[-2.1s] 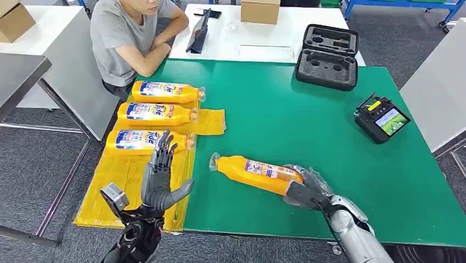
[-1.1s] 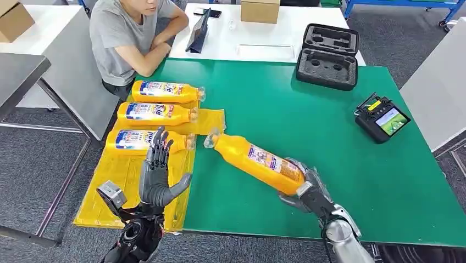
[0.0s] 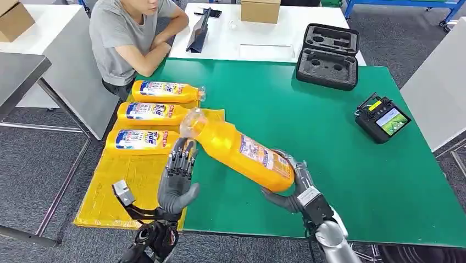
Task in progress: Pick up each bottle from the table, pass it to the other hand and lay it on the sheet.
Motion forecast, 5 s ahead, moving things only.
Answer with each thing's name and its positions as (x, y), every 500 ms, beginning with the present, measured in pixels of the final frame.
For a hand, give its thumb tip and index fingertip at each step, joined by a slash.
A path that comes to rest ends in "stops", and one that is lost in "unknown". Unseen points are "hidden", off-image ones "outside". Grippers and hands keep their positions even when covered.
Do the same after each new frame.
orange detergent bottle: (240, 154) (222, 161) (217, 166) (216, 166) (217, 161) (210, 158) (205, 158) (195, 166) stops
left robot hand: (197, 185)/(183, 138) (203, 184)/(186, 138) (204, 182)/(190, 134) (206, 182)/(192, 134) (209, 186)/(194, 134) (208, 186)/(193, 136) (208, 185)/(193, 135) (208, 186)/(195, 135) (208, 186)/(196, 134) (207, 184)/(196, 136) (208, 181)/(196, 143)
right robot hand: (263, 191)/(272, 150) (249, 195)/(257, 154) (246, 199)/(251, 158) (245, 198)/(249, 158) (247, 192)/(252, 153) (242, 190)/(245, 150) (234, 191)/(238, 151) (228, 197)/(230, 156) (226, 197)/(228, 156) (227, 196)/(229, 155) (228, 196)/(230, 150)

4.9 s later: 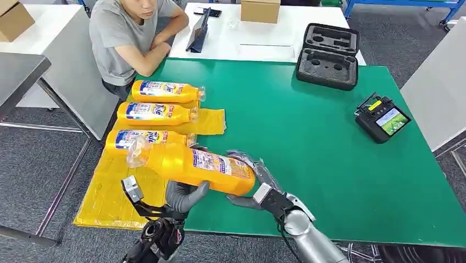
orange detergent bottle: (194, 167) (195, 161) (192, 152) (171, 158) (149, 165) (127, 171) (126, 171) (135, 168) (148, 163) (152, 167) (149, 167)
left robot hand: (207, 182)/(196, 143) (211, 178)/(199, 140) (209, 169)/(195, 132) (177, 174)/(176, 136) (145, 179)/(157, 139) (114, 185)/(138, 143) (112, 184)/(134, 143) (122, 175)/(143, 142) (141, 174)/(159, 145) (151, 179)/(169, 151) (147, 180)/(163, 152)
right robot hand: (227, 196)/(227, 152) (232, 197)/(242, 144) (237, 198)/(251, 145) (240, 198)/(256, 146) (243, 198)/(260, 147) (246, 198)/(265, 147) (247, 196)/(267, 147) (250, 194)/(271, 147) (251, 192)/(274, 147) (254, 195)/(276, 151) (254, 197)/(276, 154)

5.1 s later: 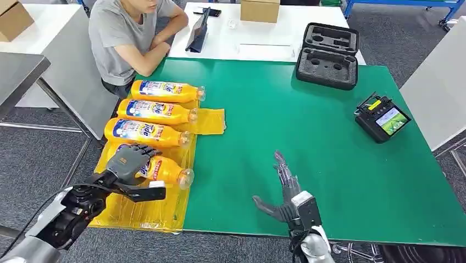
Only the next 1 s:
orange detergent bottle: (148, 166) (152, 170) (167, 175)
left robot hand: (146, 179)/(162, 152) (149, 184)/(165, 156) (160, 189)/(181, 162)

